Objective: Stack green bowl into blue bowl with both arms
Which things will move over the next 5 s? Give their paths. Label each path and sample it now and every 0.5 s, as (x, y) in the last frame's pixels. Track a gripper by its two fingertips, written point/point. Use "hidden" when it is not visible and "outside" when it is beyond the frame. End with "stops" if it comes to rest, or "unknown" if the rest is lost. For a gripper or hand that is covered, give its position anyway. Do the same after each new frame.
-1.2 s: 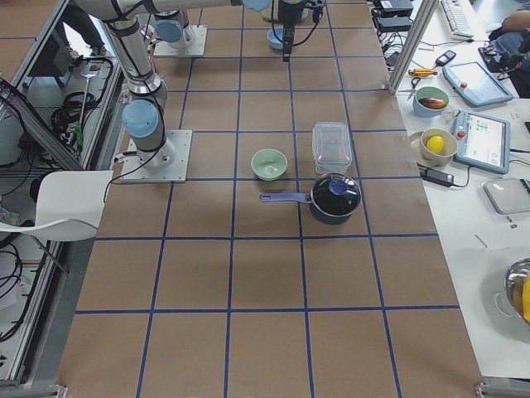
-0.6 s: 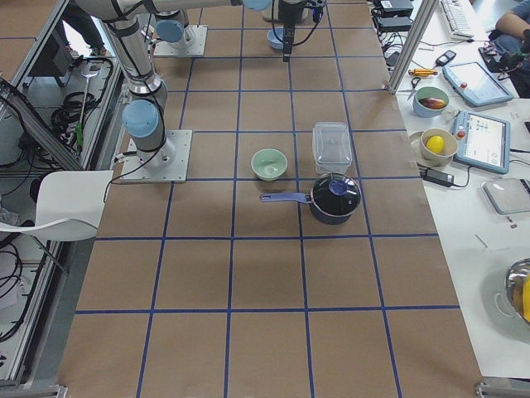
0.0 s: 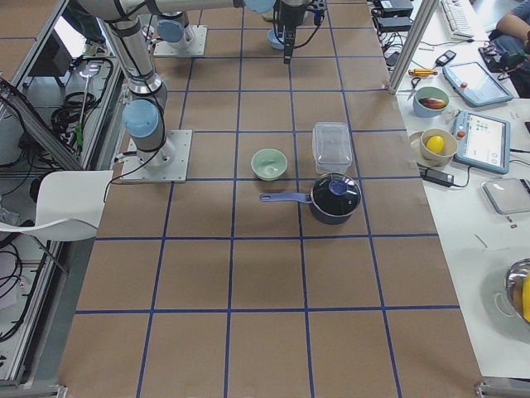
green bowl: (269, 164) (269, 164) (269, 164) (269, 164) (269, 164) (270, 162) (270, 159) (273, 147) (280, 116) (287, 85) (289, 73)
blue bowl: (280, 38) hidden hidden hidden (287, 75) (287, 78) (287, 80) stops
left gripper: (287, 64)/(287, 61) (285, 84)/(287, 80) (284, 104)/(287, 99) (278, 138)/(281, 132) (272, 175)/(274, 168) (272, 179)/(274, 172) (273, 175)/(275, 170) (276, 161)/(277, 158) (280, 128)/(282, 125) (285, 95)/(287, 92) (289, 80)/(291, 77)
right gripper: outside outside outside outside (290, 85)/(290, 80) (296, 73)/(296, 68) (304, 58)/(304, 54) (310, 49)/(310, 44) outside outside outside

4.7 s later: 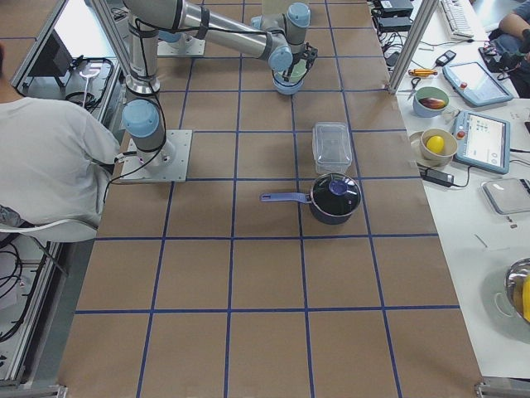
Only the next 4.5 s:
left gripper: (287, 80)/(289, 77) (290, 80)/(292, 76) (293, 80)/(295, 76) (292, 78)/(293, 74) (285, 75)/(288, 70) (279, 71)/(282, 66) (287, 70)/(289, 66) stops

